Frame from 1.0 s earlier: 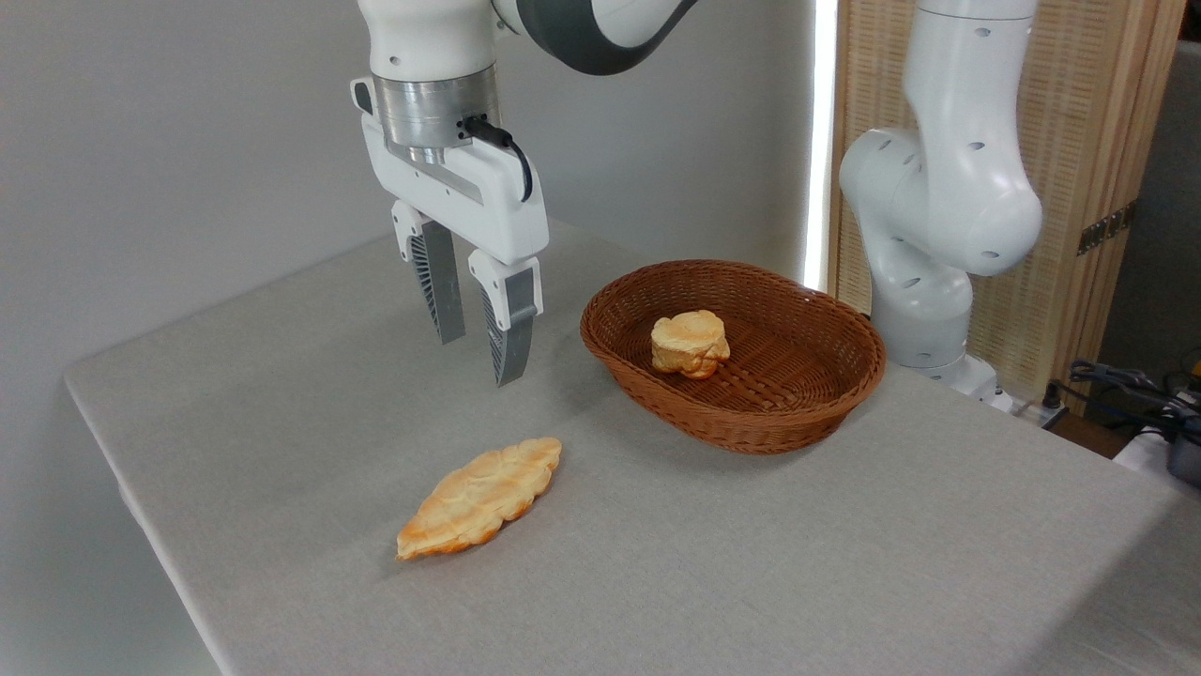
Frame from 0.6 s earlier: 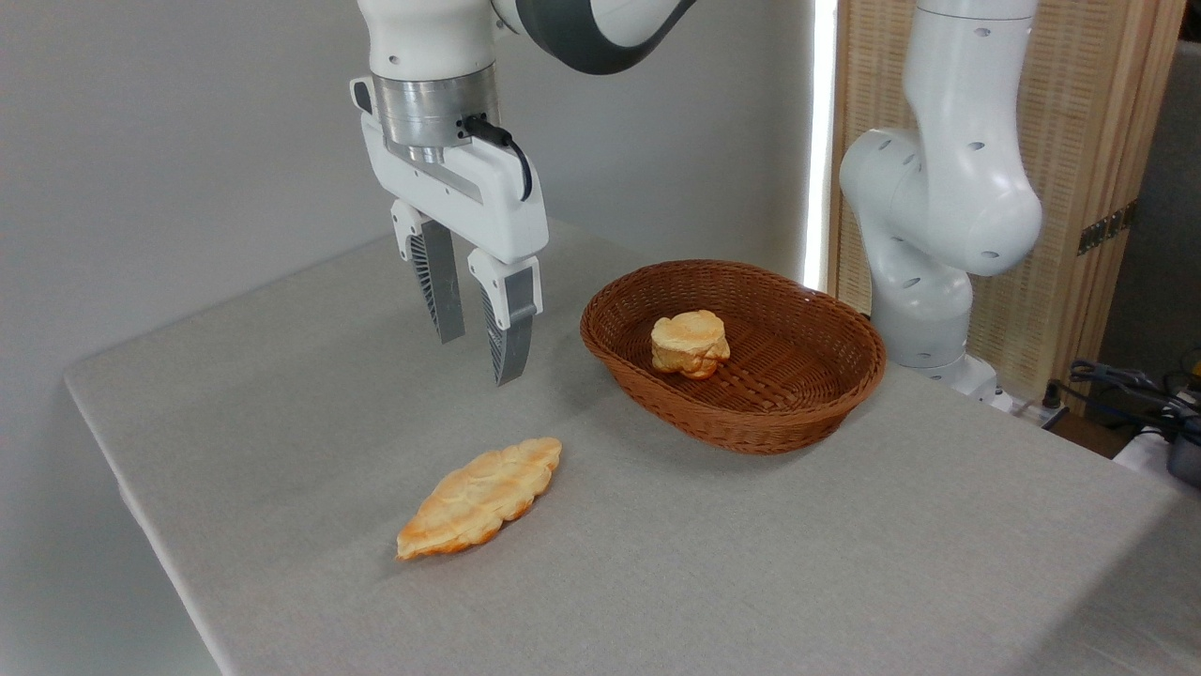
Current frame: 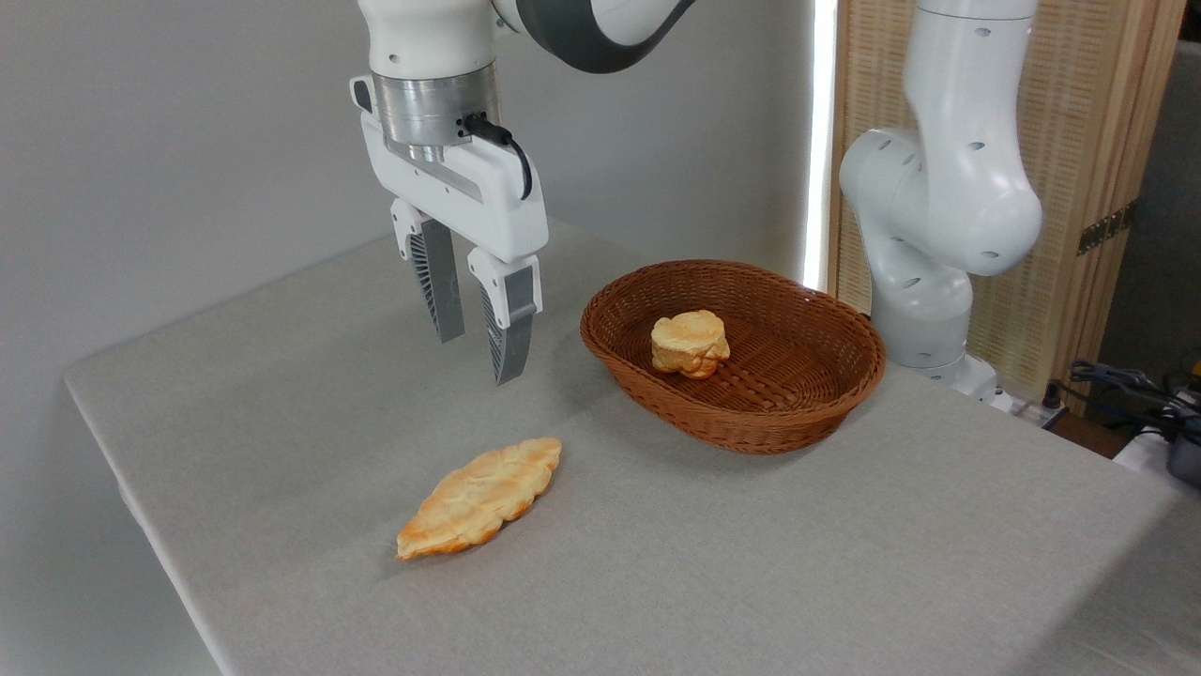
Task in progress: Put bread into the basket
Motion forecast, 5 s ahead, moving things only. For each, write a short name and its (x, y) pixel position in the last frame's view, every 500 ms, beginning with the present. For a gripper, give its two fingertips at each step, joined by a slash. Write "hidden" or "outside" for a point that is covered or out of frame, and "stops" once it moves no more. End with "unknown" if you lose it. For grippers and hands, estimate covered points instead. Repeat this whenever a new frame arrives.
long leaf-shaped bread: (480, 498) (480, 498) (480, 498) (480, 498) (480, 498) (480, 498) (480, 498) (479, 499) (466, 474) (488, 394) (602, 327)
robot gripper: (452, 338)/(507, 381) (452, 338)/(507, 381) (456, 346)/(510, 389) (459, 403)/(513, 448) (462, 444)/(516, 489) (462, 465)/(516, 510) (457, 469)/(512, 518) (461, 472)/(503, 514) (450, 446)/(489, 483) (471, 362)/(512, 398) (584, 297)/(627, 332)

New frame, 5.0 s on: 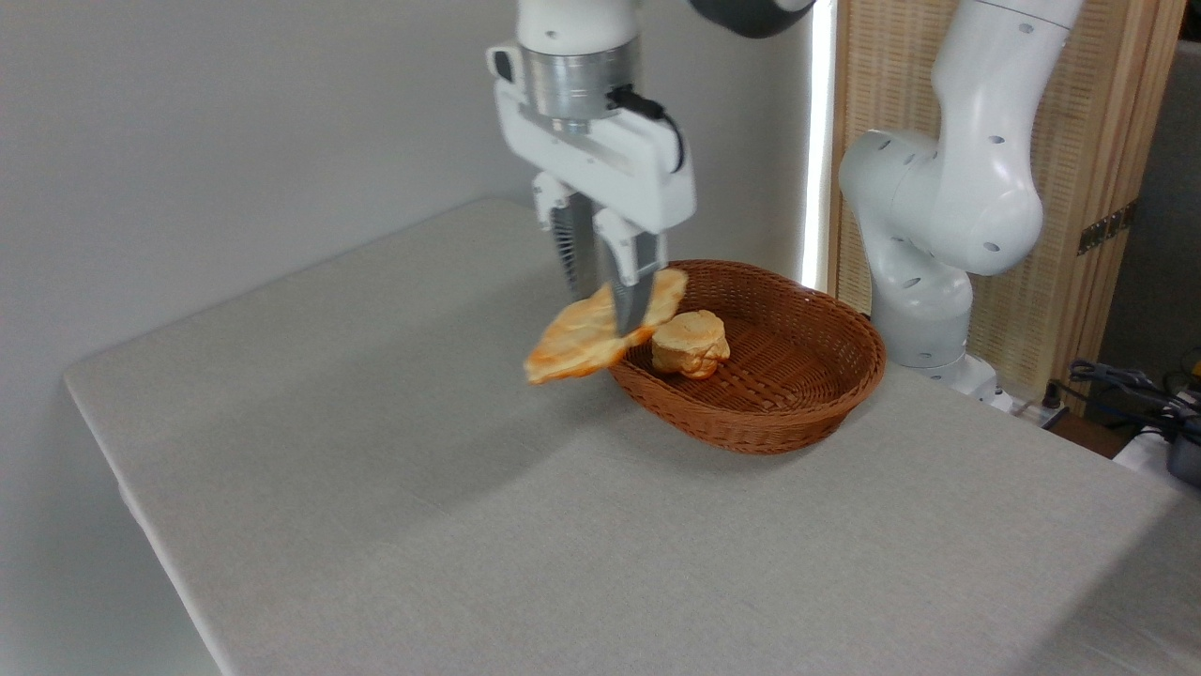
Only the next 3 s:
long leaf-shaped bread: (602, 327) (679, 323) (687, 324) (724, 372) stops
robot gripper: (584, 297)/(627, 332) (659, 293)/(704, 332) (667, 298)/(712, 338) (664, 297)/(719, 344) (638, 297)/(691, 344) (535, 293)/(589, 338) (465, 313)/(520, 357)

